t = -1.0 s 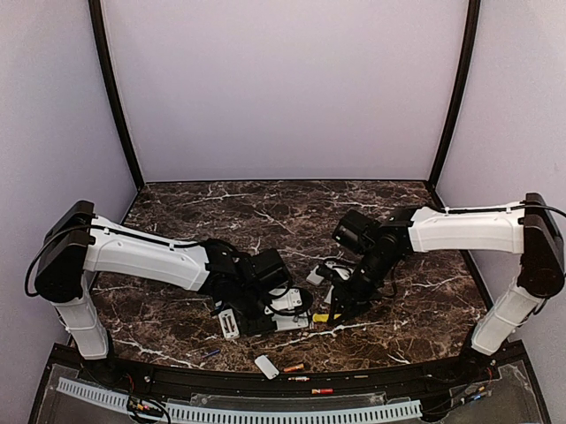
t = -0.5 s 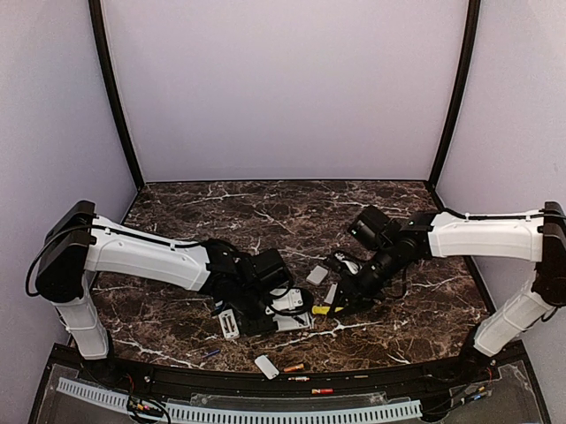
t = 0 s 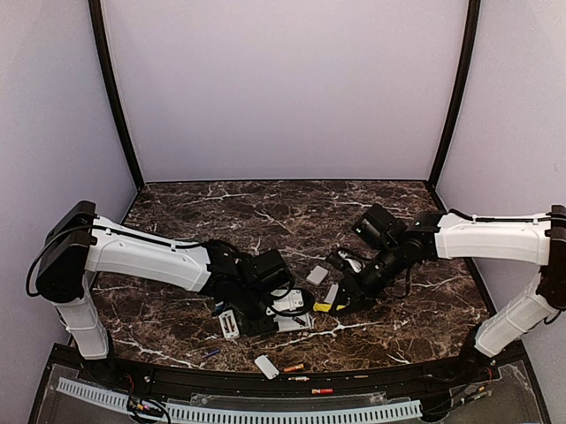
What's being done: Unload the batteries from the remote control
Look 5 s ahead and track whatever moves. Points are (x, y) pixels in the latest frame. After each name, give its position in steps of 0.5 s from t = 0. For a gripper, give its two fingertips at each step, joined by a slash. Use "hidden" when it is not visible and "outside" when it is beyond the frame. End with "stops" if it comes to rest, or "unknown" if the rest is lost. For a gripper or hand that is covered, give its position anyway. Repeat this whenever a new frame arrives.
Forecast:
yellow screwdriver: (324, 307) (327, 317) (329, 323) (331, 329) (336, 320) (348, 295) (347, 284) (344, 274) (342, 264) stops
small dark battery: (300, 321) (300, 321) (305, 331) (312, 345) (327, 361) (332, 364) stops
robot's left gripper: (269, 312)/(272, 332) (269, 312)/(272, 332) (268, 312)/(272, 333) (269, 313)/(272, 333) (269, 313)/(273, 333) (280, 302)/(289, 326) (270, 251)/(289, 268) (171, 202)/(195, 195) (154, 205)/(178, 194) (152, 199)/(177, 191) (129, 211)/(153, 203)
robot's right gripper: (332, 314)/(336, 314) (335, 323)/(339, 323) (336, 331)/(339, 330) (340, 336)/(343, 336) (342, 329)/(346, 329) (353, 304)/(357, 304) (358, 271)/(363, 271) (352, 248)/(356, 249) (343, 262)/(354, 264) (340, 245)/(369, 249) (406, 204)/(434, 211)

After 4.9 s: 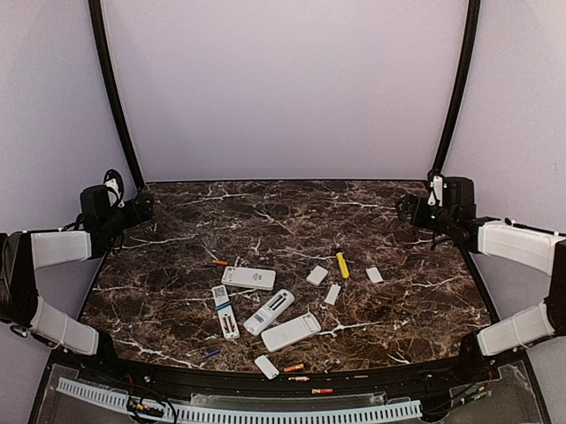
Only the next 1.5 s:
robot's left gripper: (130, 209)/(153, 200) (124, 206)/(150, 203) (133, 220)/(158, 220) (132, 218)/(159, 218)
robot's right gripper: (395, 204)/(422, 211) (418, 204)/(448, 208) stops

